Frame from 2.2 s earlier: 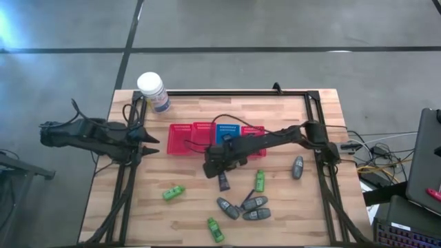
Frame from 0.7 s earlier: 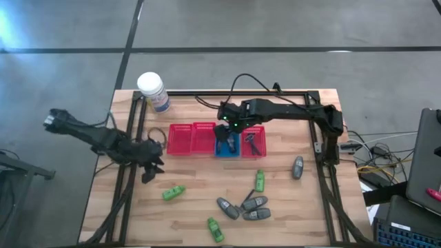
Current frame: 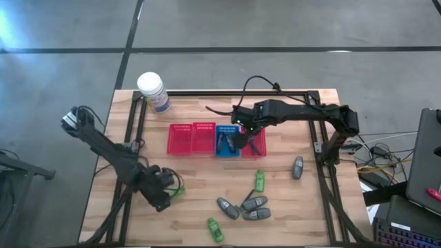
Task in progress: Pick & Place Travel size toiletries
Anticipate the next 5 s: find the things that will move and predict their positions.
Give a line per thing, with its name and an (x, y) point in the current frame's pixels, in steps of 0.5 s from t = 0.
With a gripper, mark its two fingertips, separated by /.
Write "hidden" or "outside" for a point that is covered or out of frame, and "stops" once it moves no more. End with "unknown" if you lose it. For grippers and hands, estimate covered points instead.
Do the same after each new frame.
small green bottle: (174, 193) (174, 193) (176, 174) (178, 155) (179, 141) (179, 142) (178, 142) (178, 143) (177, 143) hidden hidden
gray roll-on deodorant: (298, 167) (298, 167) (298, 167) (298, 167) (298, 167) (298, 167) (298, 167) (298, 167) (281, 168) (250, 166) (231, 160)
robot's left gripper: (166, 188)/(170, 199) (168, 188)/(172, 202) (171, 188)/(173, 194) (173, 147)/(177, 148) (172, 141)/(180, 140) (175, 135)/(183, 136) (177, 130)/(185, 133) (177, 130)/(185, 134) (180, 135)/(187, 140) (205, 140)/(202, 154) (218, 144)/(214, 157)
robot's right gripper: (239, 138)/(250, 129) (243, 137)/(254, 130) (246, 139)/(258, 133) (246, 137)/(259, 130) (255, 143)/(268, 136) (285, 164)/(301, 161) (290, 170)/(306, 173) (291, 172)/(305, 175) (282, 176)/(289, 175) (253, 176)/(256, 172) (235, 166)/(237, 161)

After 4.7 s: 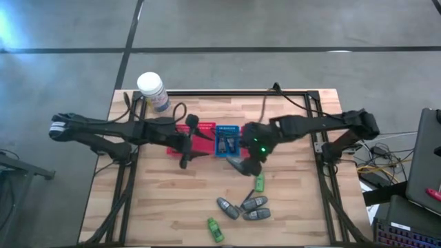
gray roll-on deodorant: (237, 165) (227, 156) (227, 156) (217, 163) (207, 170) (198, 177) (200, 176) (200, 148) (204, 140) stops
robot's left gripper: (213, 140)/(209, 154) (221, 145)/(216, 158) (229, 150)/(225, 160) (221, 148)/(221, 148) (211, 152)/(211, 154) (196, 166)/(190, 178) (196, 171)/(191, 180) (195, 150)/(200, 155) (198, 141)/(209, 141) (196, 145)/(202, 156) (181, 152)/(183, 167)
robot's right gripper: (243, 173)/(245, 168) (234, 165)/(236, 160) (233, 164)/(235, 159) (234, 159)/(238, 151) (241, 158)/(248, 147) (243, 159)/(248, 147) (243, 159)/(248, 148) (245, 153)/(251, 142) (245, 156)/(252, 143) (238, 189)/(246, 177) (251, 213)/(255, 198)

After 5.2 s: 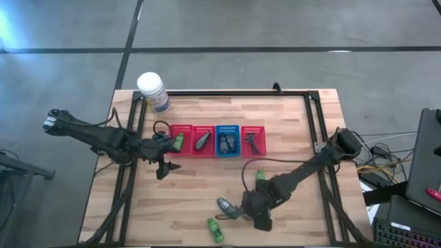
gray roll-on deodorant: (257, 214) hidden hidden (248, 209) (229, 170) (225, 170) (225, 172) (224, 174) (221, 178) (217, 181) (216, 180)
robot's left gripper: (179, 152)/(181, 166) (180, 153)/(183, 167) (181, 148)/(185, 162) (182, 149)/(185, 164) (195, 155)/(190, 171) (216, 161)/(210, 176) (228, 171)/(222, 182) (228, 176)/(226, 179) (227, 176)/(226, 178) (217, 175)/(217, 176) (191, 165)/(190, 174)
robot's right gripper: (257, 220)/(258, 204) (266, 226)/(266, 208) (264, 224)/(263, 211) (259, 216)/(260, 207) (231, 180)/(235, 177) (230, 183)/(233, 179) (228, 182)/(231, 178) (228, 183)/(232, 178) (228, 181)/(231, 178) (230, 178)/(231, 177) (213, 182)/(220, 171)

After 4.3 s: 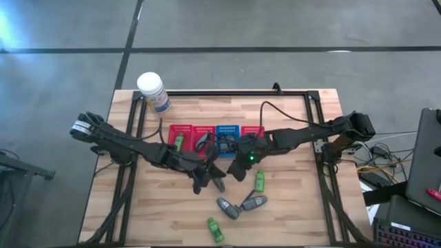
gray roll-on deodorant: (218, 182) (216, 180) (215, 179) (211, 169) (207, 151) (209, 144) stops
robot's left gripper: (226, 175)/(226, 175) (201, 172)/(200, 176) (181, 160)/(180, 170) (172, 156)/(171, 166) (169, 141)/(172, 151) (170, 142)/(172, 153) (170, 143)/(171, 153) (170, 143)/(172, 153) stops
robot's right gripper: (227, 173)/(227, 173) (220, 185)/(224, 178) (205, 182)/(213, 171) (201, 178)/(206, 171) (195, 140)/(204, 138) (210, 157)/(222, 149) (242, 204)/(246, 189) (249, 211)/(248, 197) (256, 211)/(255, 199) (263, 213)/(262, 197) (268, 211)/(267, 195)

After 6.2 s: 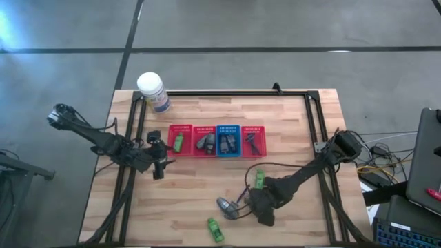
gray roll-on deodorant: (255, 200) (240, 186) (231, 184) (231, 184) (232, 185) (231, 184) (231, 184) (218, 169) (200, 141) stops
robot's left gripper: (175, 149)/(176, 160) (194, 170)/(190, 180) (215, 175)/(212, 183) (227, 176)/(221, 185) (229, 181)/(223, 190) (236, 181)/(230, 190) (235, 182)/(230, 189) (227, 165)/(223, 173) (194, 139)/(201, 143) (196, 138)/(204, 140) (197, 148)/(204, 160)
robot's right gripper: (262, 208)/(263, 201) (246, 197)/(249, 191) (237, 194)/(240, 188) (238, 196)/(241, 189) (238, 196)/(241, 190) (238, 195)/(240, 189) (238, 196)/(241, 189) (244, 181)/(252, 169) (247, 160)/(259, 151) (251, 164)/(260, 155) (239, 194)/(243, 181)

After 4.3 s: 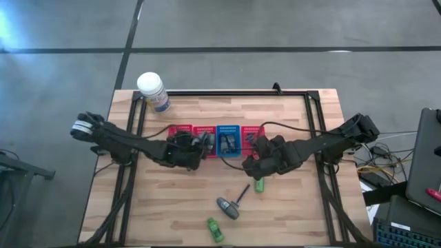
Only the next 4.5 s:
gray roll-on deodorant: (228, 209) (228, 209) (228, 209) (225, 207) hidden (219, 204) hidden hidden hidden hidden
robot's left gripper: (194, 138)/(202, 140) (195, 140)/(207, 145) (191, 165)/(189, 180) (184, 165)/(182, 180) (183, 165)/(182, 181) (184, 165)/(181, 180) (184, 165)/(181, 180) (184, 165)/(181, 180) (183, 165)/(181, 180) (186, 172)/(180, 186)
robot's right gripper: (248, 155)/(259, 147) (245, 177)/(252, 166) (233, 221)/(237, 206) (226, 222)/(233, 209) (223, 216)/(232, 204) (216, 215)/(227, 202) (217, 214)/(227, 203) (214, 214)/(225, 201) (216, 209)/(222, 202) (212, 207)/(218, 199)

